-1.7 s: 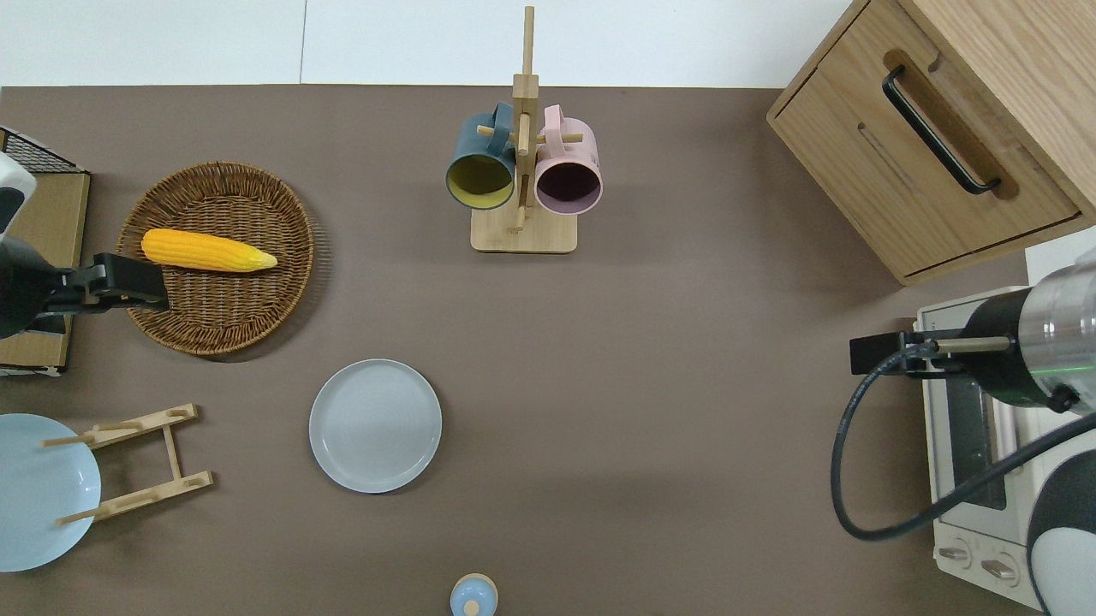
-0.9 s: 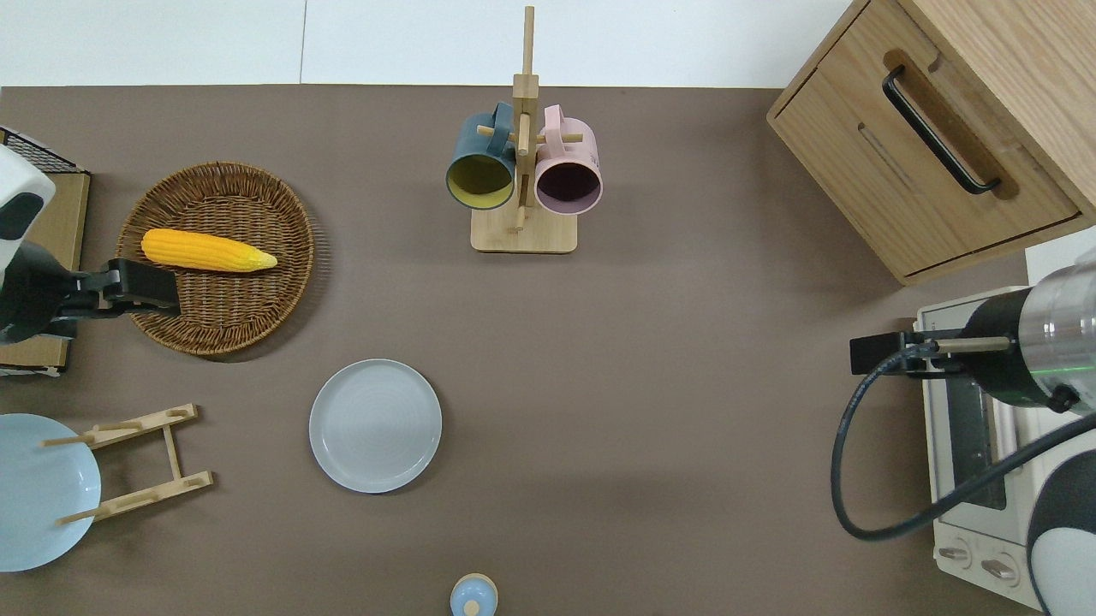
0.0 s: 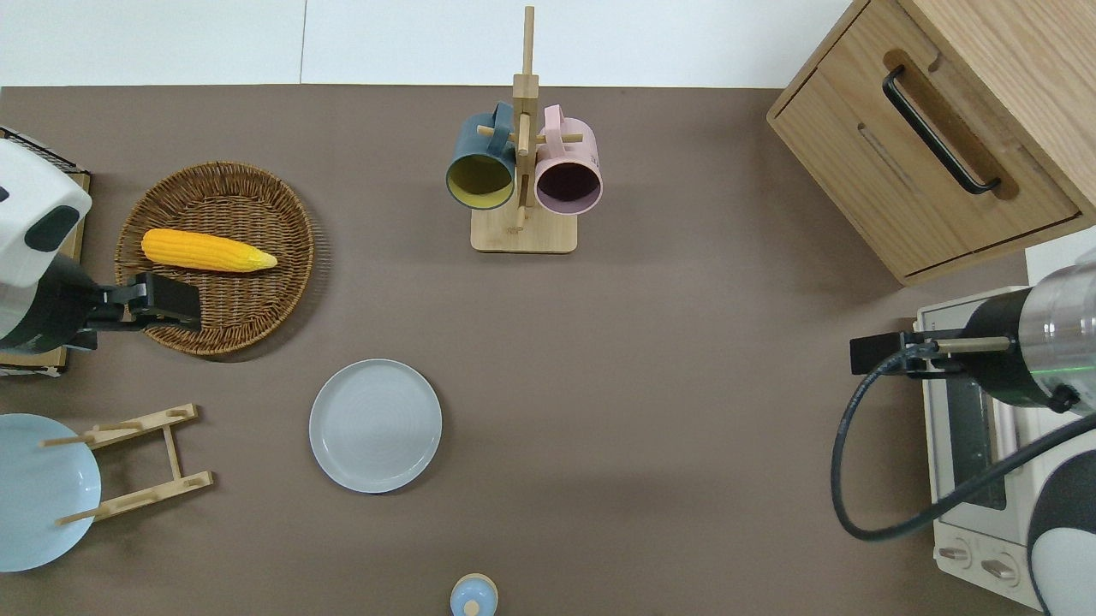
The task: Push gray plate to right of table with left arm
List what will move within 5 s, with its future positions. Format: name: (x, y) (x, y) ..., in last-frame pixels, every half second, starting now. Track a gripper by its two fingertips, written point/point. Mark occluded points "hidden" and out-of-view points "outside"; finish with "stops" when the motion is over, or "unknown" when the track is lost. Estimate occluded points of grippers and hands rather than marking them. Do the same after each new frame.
robot's left gripper: (195, 323)/(99, 341) (224, 349)/(138, 367) (254, 375)/(181, 395) (278, 396)/(212, 415) (302, 420)/(242, 437) (322, 432)/(264, 447) (338, 442)/(283, 454) (337, 450)/(297, 459) (327, 454)/(314, 457) (322, 453)/(320, 454) (328, 454)/(326, 454)

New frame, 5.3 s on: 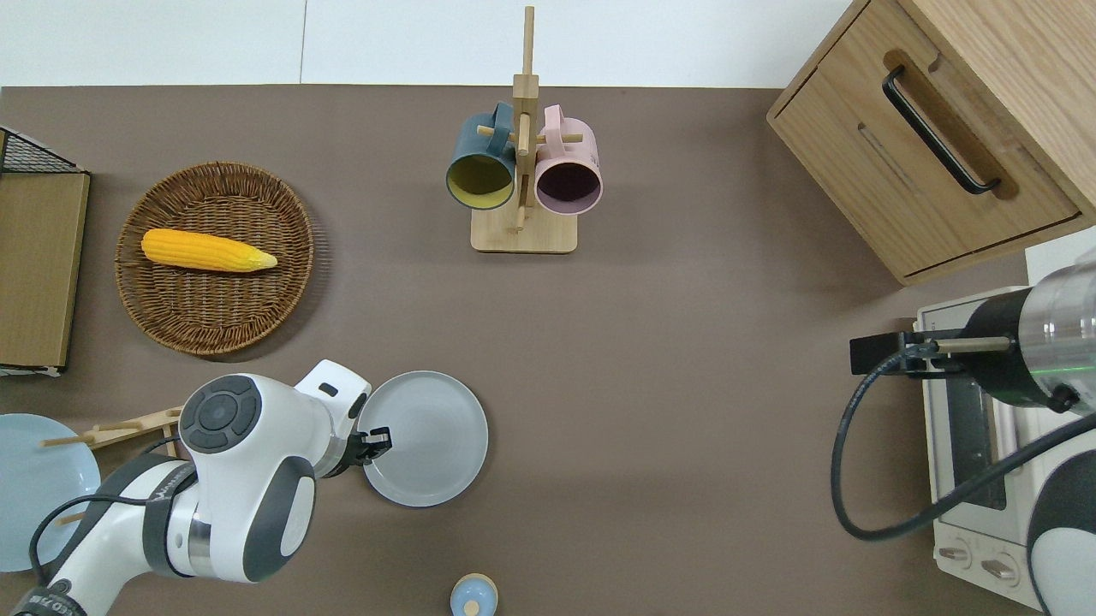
gray plate: (423, 438) (458, 441) (495, 448) (530, 454) (562, 454) (594, 449) (621, 444) (631, 442) stops
robot's left gripper: (363, 458)/(361, 459) (401, 463)/(399, 464) (439, 473)/(437, 473) (478, 481)/(476, 482) (507, 480)/(505, 481) (536, 476)/(534, 477) (568, 471)/(566, 472) (577, 470)/(575, 471) (589, 467)/(575, 475) (606, 453)/(570, 476) (568, 416)/(512, 452)

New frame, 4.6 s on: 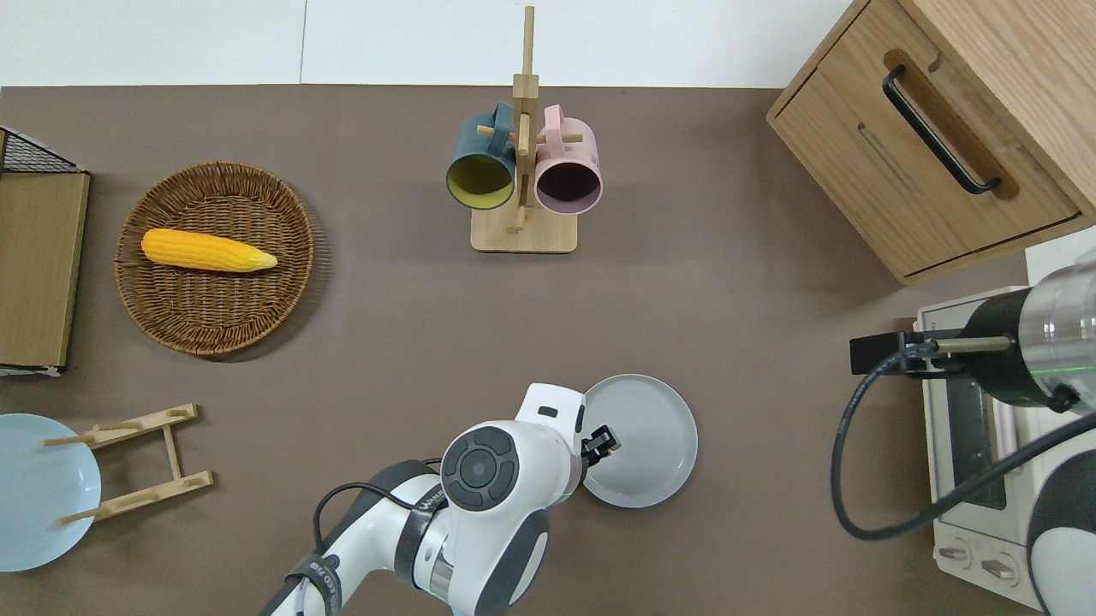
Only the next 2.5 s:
robot's left gripper: (603, 451)/(565, 475) (549, 407)/(491, 443) (437, 374)/(371, 401) (328, 360)/(256, 373) (253, 344)/(164, 353) (214, 342)/(119, 348)

